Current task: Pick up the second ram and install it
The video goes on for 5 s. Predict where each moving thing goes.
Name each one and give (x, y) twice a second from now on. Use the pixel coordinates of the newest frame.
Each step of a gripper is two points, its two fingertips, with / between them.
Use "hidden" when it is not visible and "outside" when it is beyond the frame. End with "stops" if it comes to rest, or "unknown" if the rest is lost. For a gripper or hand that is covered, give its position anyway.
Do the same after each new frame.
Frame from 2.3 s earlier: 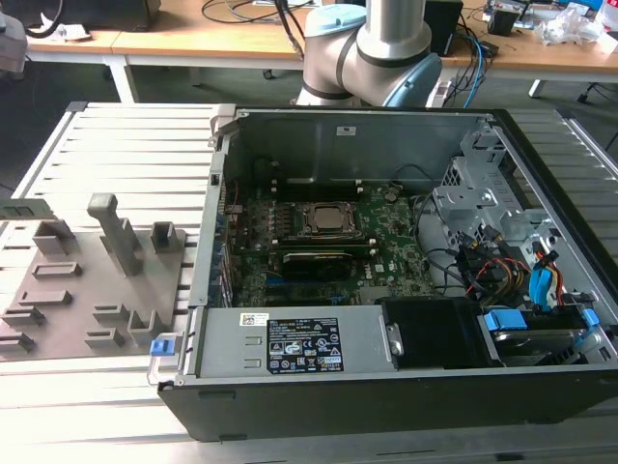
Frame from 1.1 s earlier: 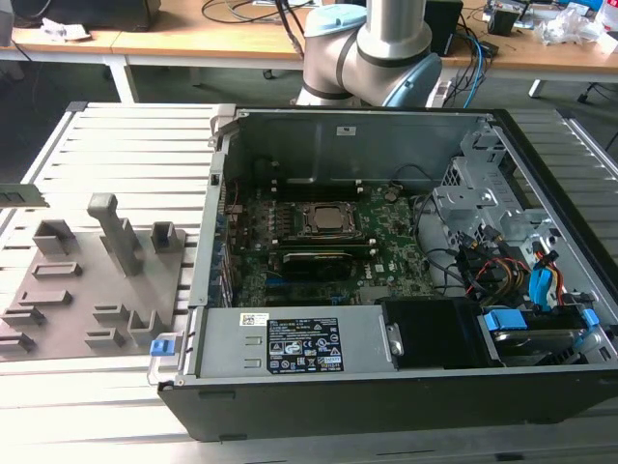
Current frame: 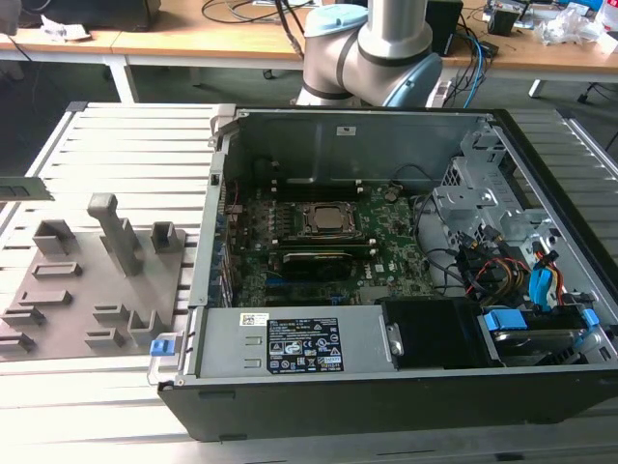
green RAM stick: (21, 189) (28, 188) (35, 188) (54, 188) (73, 188) (90, 188) (112, 187) (134, 187) (155, 186) (175, 186) (201, 185)
gripper: outside (11, 207)/(9, 210) (44, 206)/(42, 209) (62, 205)/(61, 208) (84, 204)/(83, 207) (102, 204)/(101, 207) (122, 203)/(121, 206) (139, 203)/(138, 205) (161, 202)/(161, 205) (181, 201)/(181, 203) (208, 199)/(207, 202)

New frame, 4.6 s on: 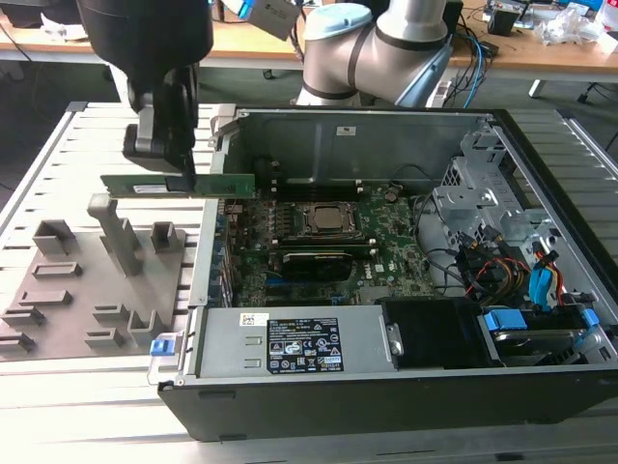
green RAM stick: (180, 186) (206, 185) (228, 184) (243, 177) (258, 169) (271, 160) (290, 156) (306, 156) (320, 158) (331, 160) (339, 164)
gripper: (187, 200)/(186, 203) (212, 199)/(211, 202) (229, 198)/(228, 200) (246, 194)/(245, 197) (256, 182)/(256, 184) (271, 172)/(271, 174) (292, 166)/(292, 168) (307, 166)/(307, 168) (320, 167)/(320, 169) (331, 168)/(331, 170) (340, 170)/(341, 172)

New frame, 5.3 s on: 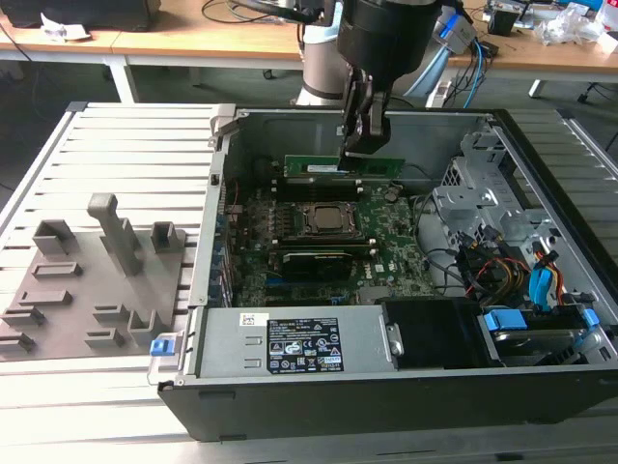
green RAM stick: (344, 167) (345, 168) (345, 168) (344, 170) (344, 173) (343, 176) (342, 181) (341, 186) (341, 191) (340, 195) (339, 199)
gripper: (343, 174)/(343, 176) (344, 176)/(344, 178) (344, 176)/(344, 178) (344, 177)/(344, 179) (344, 180)/(344, 182) (343, 184)/(343, 186) (341, 187)/(341, 189) (340, 192)/(341, 194) (340, 197)/(340, 199) (339, 202)/(339, 204) (338, 206)/(339, 208)

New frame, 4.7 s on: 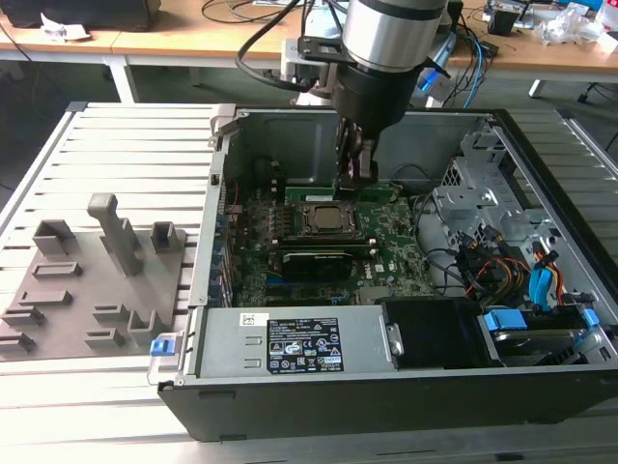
green RAM stick: (340, 196) (339, 200) (337, 204) (336, 206) (335, 207) (334, 209) (333, 214) (332, 219) (329, 224) (327, 228) (326, 232)
gripper: (339, 203)/(339, 205) (338, 207)/(338, 209) (338, 210)/(338, 212) (337, 213)/(338, 215) (335, 212)/(336, 214) (335, 216)/(335, 217) (334, 219)/(334, 221) (334, 226)/(334, 227) (328, 227)/(329, 229) (326, 233)/(326, 235) (326, 235)/(326, 237)

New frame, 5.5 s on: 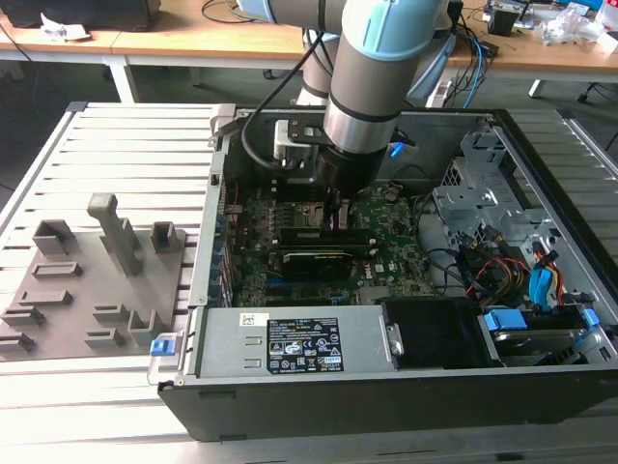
gripper: (326, 239)/(326, 241) (326, 241)/(326, 243) (326, 242)/(326, 244) (327, 242)/(327, 244) (327, 242)/(327, 244) (327, 241)/(327, 243) (327, 241)/(327, 243) (327, 242)/(327, 244) (327, 243)/(328, 245) (328, 242)/(328, 248) (329, 226)/(329, 228)

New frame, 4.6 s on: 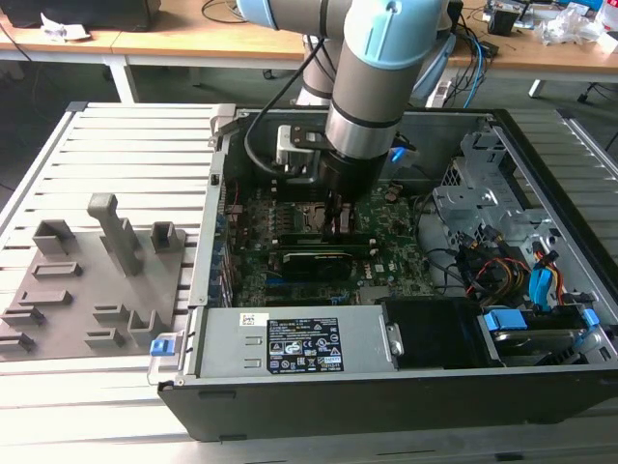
gripper: (327, 241)/(328, 248) (329, 224)/(329, 225) (330, 223)/(330, 223) (337, 224)/(337, 224) (358, 230)/(358, 231) (360, 238)/(360, 238) (349, 236)/(349, 237) (323, 237)/(323, 237) (302, 239)/(302, 239) stops

